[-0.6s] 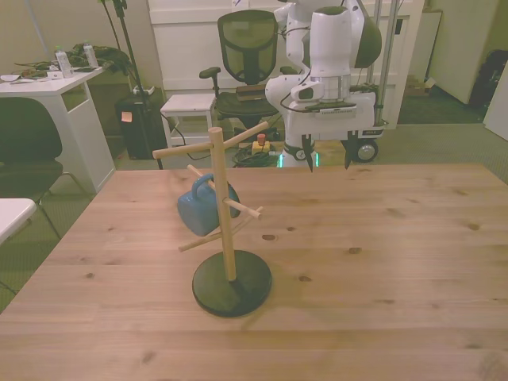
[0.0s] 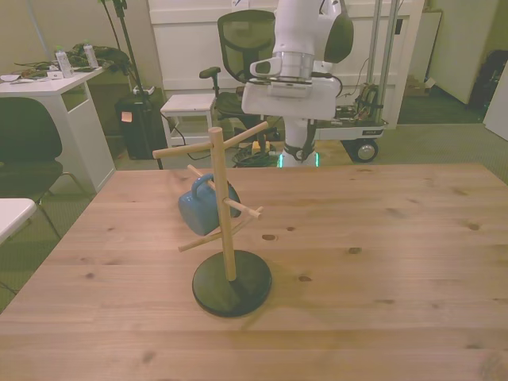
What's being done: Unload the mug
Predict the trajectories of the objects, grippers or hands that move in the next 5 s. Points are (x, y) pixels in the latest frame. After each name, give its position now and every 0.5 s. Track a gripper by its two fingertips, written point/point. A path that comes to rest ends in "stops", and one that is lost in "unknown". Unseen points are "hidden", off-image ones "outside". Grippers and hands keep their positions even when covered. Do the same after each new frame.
blue mug: (209, 205) (209, 205) (209, 205) (208, 206) (208, 206) (208, 206) (208, 205) (206, 203) (207, 201) (211, 198) (217, 185)
gripper: (264, 157)/(299, 160) (223, 160)/(258, 174) (205, 170)/(241, 187) (189, 175)/(224, 194) (175, 185)/(209, 205) (172, 190)/(205, 210) (175, 196)/(204, 213) (184, 201)/(199, 210) (190, 202)/(191, 203) (193, 198)/(193, 198) (198, 184)/(198, 184)

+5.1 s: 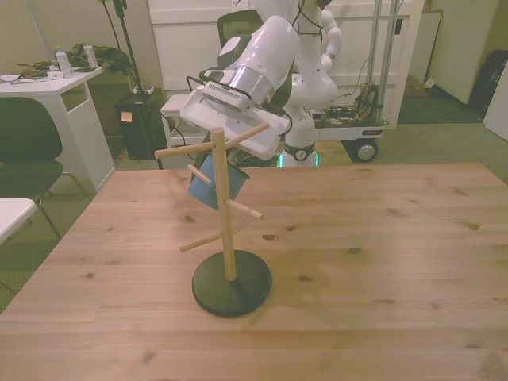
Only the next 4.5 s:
blue mug: (218, 183) (222, 178) (226, 173) (238, 171) (287, 174) (313, 186) (308, 204) (307, 209) stops
gripper: (199, 182)/(199, 182) (197, 178)/(197, 178) (179, 167)/(179, 167) (246, 173)/(246, 173) (293, 158)/(293, 158) (299, 193)/(299, 193) (293, 211)/(293, 211) (293, 211)/(293, 211) (288, 209)/(298, 210) (280, 171)/(305, 170)

